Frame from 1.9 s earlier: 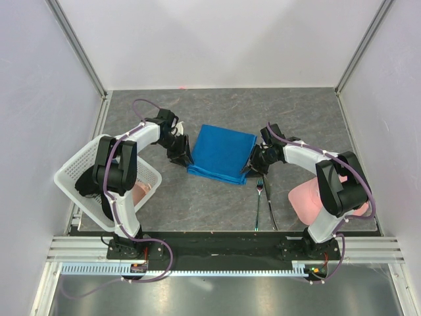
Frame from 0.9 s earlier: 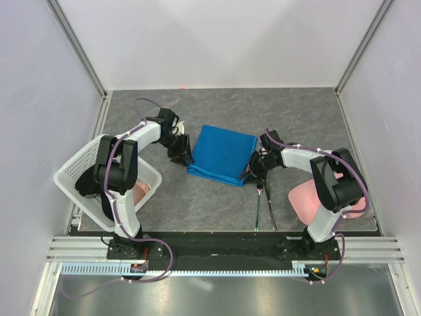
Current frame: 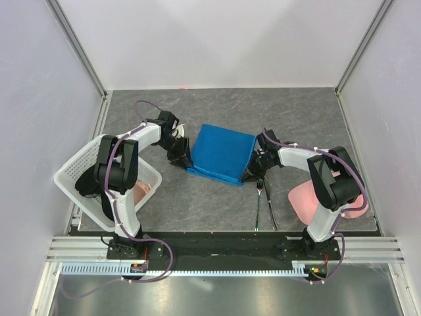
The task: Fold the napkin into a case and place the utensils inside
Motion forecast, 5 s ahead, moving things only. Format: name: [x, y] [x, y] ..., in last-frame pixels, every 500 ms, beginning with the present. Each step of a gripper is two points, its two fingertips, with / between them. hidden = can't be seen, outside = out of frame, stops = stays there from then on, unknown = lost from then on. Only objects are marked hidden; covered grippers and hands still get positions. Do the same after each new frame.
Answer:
blue cloth napkin: [221, 155] [221, 152] [221, 152] [221, 152] [221, 152] [221, 153] [221, 156] [222, 158] [222, 161] [224, 165] [224, 160]
robot's left gripper: [187, 168]/[193, 166] [187, 166]/[193, 164] [189, 165]/[195, 163] [188, 161]/[195, 159] [191, 163]/[193, 163] [194, 161]/[194, 161] [194, 168]/[194, 168] [199, 151]/[199, 151] [196, 158]/[196, 158] [199, 177]/[199, 177] [199, 185]/[199, 185]
robot's right gripper: [240, 180]/[241, 181] [243, 174]/[243, 174] [243, 172]/[243, 172] [243, 172]/[243, 172] [243, 172]/[243, 172] [246, 171]/[246, 171] [248, 173]/[248, 173] [250, 158]/[250, 158] [253, 161]/[253, 161] [254, 170]/[254, 170] [253, 178]/[253, 178]

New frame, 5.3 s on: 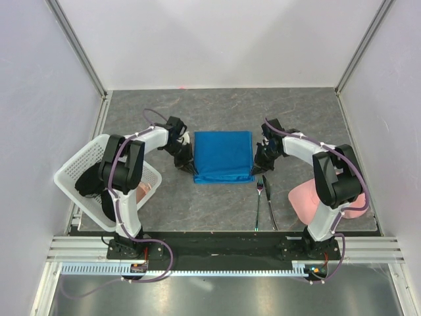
blue cloth napkin: [224, 157] [224, 159] [225, 168] [223, 169] [227, 174] [227, 176] [227, 177] [225, 167] [223, 158] [226, 167] [229, 172]
robot's left gripper: [197, 174]/[197, 174] [197, 150]/[197, 150] [197, 152]/[197, 152] [201, 130]/[201, 130] [202, 163]/[202, 163] [201, 187]/[201, 187] [201, 198]/[201, 198] [201, 194]/[202, 194] [194, 163]/[194, 163] [198, 176]/[198, 176] [195, 195]/[205, 192]
robot's right gripper: [251, 174]/[251, 174] [251, 153]/[251, 153] [254, 156]/[254, 156] [254, 141]/[254, 141] [258, 155]/[258, 155] [259, 176]/[259, 176] [258, 188]/[258, 188] [254, 187]/[254, 187] [249, 164]/[249, 164] [254, 171]/[254, 171] [256, 185]/[263, 187]

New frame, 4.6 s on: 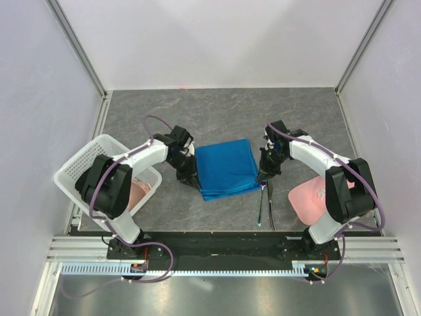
blue cloth napkin: [227, 170] [229, 172] [229, 172] [224, 171] [218, 169] [213, 167] stops
robot's left gripper: [200, 187]/[201, 187] [194, 192]/[205, 189] [193, 172]/[201, 169] [191, 149]/[199, 147] [187, 160]/[197, 159] [178, 177]/[189, 176] [176, 181]/[186, 180] [175, 186]/[185, 185] [183, 185]/[184, 185] stops
robot's right gripper: [257, 180]/[257, 180] [255, 180]/[265, 182] [249, 158]/[258, 159] [236, 159]/[243, 161] [238, 167]/[247, 169] [237, 187]/[241, 188] [235, 190]/[239, 191] [235, 191]/[239, 192] [235, 192]/[240, 193] [237, 193]/[239, 194] [239, 191]/[239, 191]

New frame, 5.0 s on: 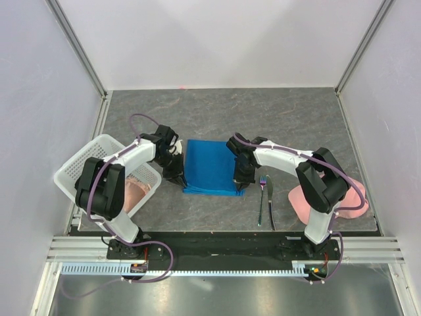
robot's left gripper: [186, 185]/[186, 185] [189, 185]/[189, 185] [188, 195]/[191, 194] [191, 173]/[194, 172] [191, 198]/[191, 198] [195, 180]/[195, 180] [196, 181]/[196, 181] [194, 190]/[194, 190] [196, 191]/[196, 191] stops
robot's right gripper: [238, 190]/[238, 190] [244, 181]/[244, 181] [247, 184]/[247, 184] [240, 170]/[251, 170] [244, 186]/[245, 186] [240, 177]/[243, 177] [240, 178]/[246, 178] [245, 186]/[251, 186] [247, 188]/[249, 188] [249, 187]/[251, 187] [250, 186]/[250, 186]

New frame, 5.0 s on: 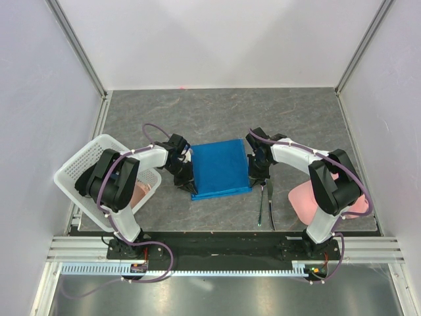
robot's right gripper: [251, 186]/[251, 186] [247, 175]/[247, 175] [245, 177]/[245, 177] [237, 173]/[240, 173] [238, 174]/[240, 174] [238, 176]/[242, 177] [237, 175]/[237, 175] [216, 162]/[216, 162] [201, 156]/[201, 156] [192, 153]/[192, 153] [188, 155]/[188, 155]

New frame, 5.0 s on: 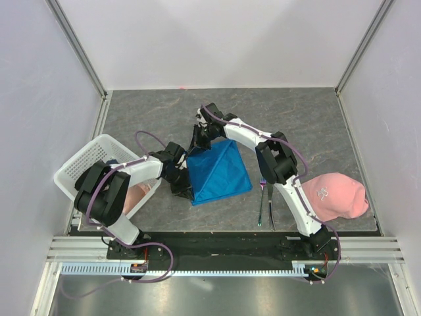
robot's left gripper: [194, 198]/[194, 198] [189, 183]/[193, 182] [201, 183]/[202, 183] [192, 181]/[198, 180] [185, 162]/[189, 161] [184, 155]/[188, 154] [186, 152]/[186, 152] [182, 152]/[182, 152] [175, 151]/[185, 149] [194, 181]/[194, 181] [197, 200]/[198, 200]
robot's right gripper: [188, 155]/[188, 155] [195, 145]/[204, 149] [219, 140]/[219, 140] [226, 148]/[228, 149] [229, 157]/[232, 158] [233, 177]/[233, 177] [234, 178]/[234, 178] [234, 178]/[234, 178] [222, 149]/[222, 149] stops

